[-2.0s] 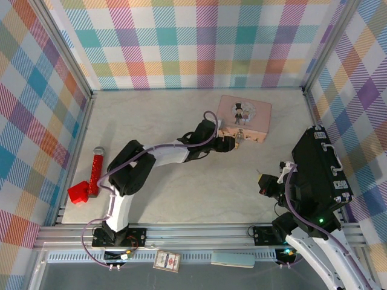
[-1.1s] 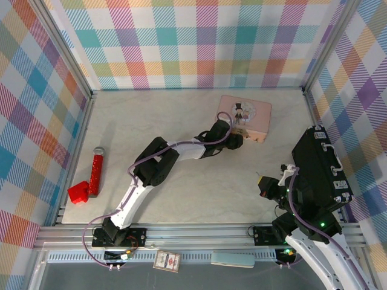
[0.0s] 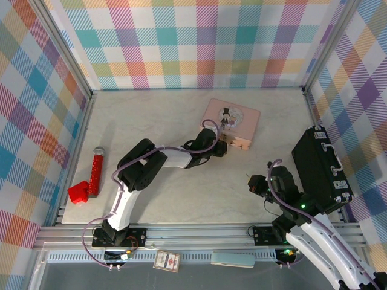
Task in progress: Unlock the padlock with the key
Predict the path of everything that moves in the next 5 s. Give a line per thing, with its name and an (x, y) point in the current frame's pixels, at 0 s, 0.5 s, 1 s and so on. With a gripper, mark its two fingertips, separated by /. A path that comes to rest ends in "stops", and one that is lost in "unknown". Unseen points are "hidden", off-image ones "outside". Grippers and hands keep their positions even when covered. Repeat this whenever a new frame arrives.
pink tin box with cartoon lid: (230, 124) (219, 127) (202, 132) (193, 135) (194, 136) (196, 137) stops
small brass padlock: (225, 149) (212, 153) (195, 158) (188, 161) (192, 163) (197, 163) (200, 162) stops
small silver key: (249, 176) (240, 175) (229, 174) (222, 175) (220, 180) (214, 178) (209, 174) stops
robot's left gripper: (224, 144)/(225, 145) (210, 149)/(211, 149) (189, 154)/(190, 154) (185, 157)/(186, 157) (192, 160)/(193, 159) (197, 159)/(198, 159) (201, 159)/(201, 159) stops
robot's right gripper: (250, 180)/(250, 180) (240, 179)/(240, 179) (229, 175)/(229, 175) (225, 175)/(225, 175) (219, 183)/(219, 183) (213, 177)/(213, 177) (209, 175)/(209, 175) (208, 177)/(208, 177) (207, 176)/(207, 176) (208, 174)/(208, 174) (208, 173)/(208, 173)

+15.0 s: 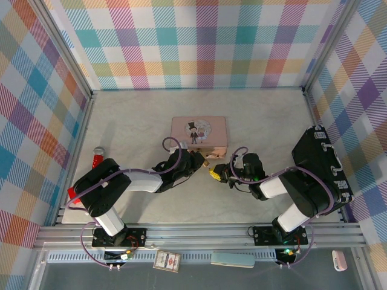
pink tin box with cartoon lid: (199, 138) (199, 138) (199, 137) (199, 137) (199, 137) (200, 138) (201, 139) (202, 145) stops
small brass padlock: (204, 161) (204, 161) (204, 159) (204, 158) (205, 159) (207, 159) (207, 161) (206, 170) stops
small silver key: (209, 168) (210, 167) (210, 166) (211, 165) (211, 165) (213, 164) (213, 166) (211, 176) stops
robot's left gripper: (204, 158)/(205, 158) (204, 158)/(205, 158) (204, 157)/(205, 156) (204, 156)/(205, 155) (205, 155)/(205, 155) (207, 157)/(207, 157) (207, 158)/(207, 157) (205, 170)/(205, 170) stops
robot's right gripper: (211, 170)/(211, 170) (211, 169)/(211, 169) (211, 167)/(211, 168) (212, 166)/(212, 166) (213, 165)/(213, 166) (214, 163)/(214, 163) (213, 161)/(214, 165) (220, 157)/(225, 159) (213, 183)/(220, 176) (210, 183)/(215, 177) (207, 178)/(210, 175)

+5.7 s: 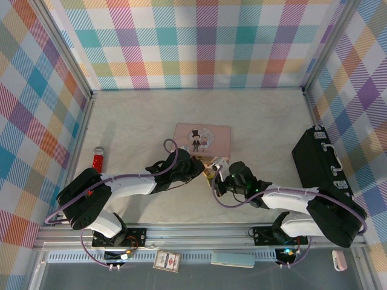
pink tin box with cartoon lid: (202, 146) (202, 145) (202, 146) (203, 145) (204, 139) (205, 138) (207, 139) (209, 140) stops
small brass padlock: (205, 170) (205, 171) (204, 171) (205, 170) (204, 165) (206, 163) (208, 168) stops
small silver key: (209, 177) (209, 178) (208, 179) (208, 178) (208, 173) (210, 169) (209, 175) stops
robot's left gripper: (204, 167)/(204, 167) (200, 168)/(204, 165) (189, 163)/(196, 159) (170, 142)/(185, 139) (167, 148)/(182, 146) (172, 148)/(186, 146) (177, 150)/(190, 148) (180, 156)/(194, 154) (177, 154)/(191, 152) stops
robot's right gripper: (208, 178)/(208, 178) (208, 179)/(208, 179) (208, 179)/(208, 179) (208, 182)/(208, 182) (206, 174)/(206, 174) (208, 172)/(209, 172) (216, 175)/(221, 177) (216, 173)/(221, 173) (213, 167)/(217, 167) (209, 163)/(213, 164) (206, 159)/(209, 160)

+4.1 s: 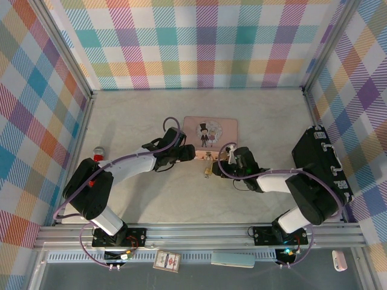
pink tin box with cartoon lid: (210, 139) (210, 139) (210, 139) (210, 138) (210, 138) (210, 138) (212, 137) (214, 137) (216, 137) (218, 135) (220, 136)
small brass padlock: (208, 168) (208, 168) (208, 168) (207, 167) (207, 167) (206, 167) (209, 166) (212, 165) (215, 164) (220, 162) (223, 161)
small silver key: (207, 176) (207, 176) (206, 176) (206, 175) (206, 175) (203, 175) (206, 173) (208, 172) (211, 171) (215, 167) (218, 164)
robot's left gripper: (177, 153)/(191, 152) (179, 153)/(192, 151) (180, 153)/(193, 151) (180, 153)/(193, 151) (178, 150)/(192, 148) (180, 140)/(194, 138) (183, 143)/(195, 140) (186, 146)/(197, 142) (189, 149)/(199, 144) (192, 151)/(202, 146) (195, 151)/(205, 146)
robot's right gripper: (212, 167)/(217, 167) (208, 162)/(212, 163) (207, 159)/(209, 160) (205, 158)/(207, 158) (209, 158)/(209, 158) (209, 157)/(209, 157) (211, 155)/(211, 155) (217, 156)/(217, 156) (221, 156)/(221, 156) (227, 154)/(227, 154) (232, 153)/(232, 153)

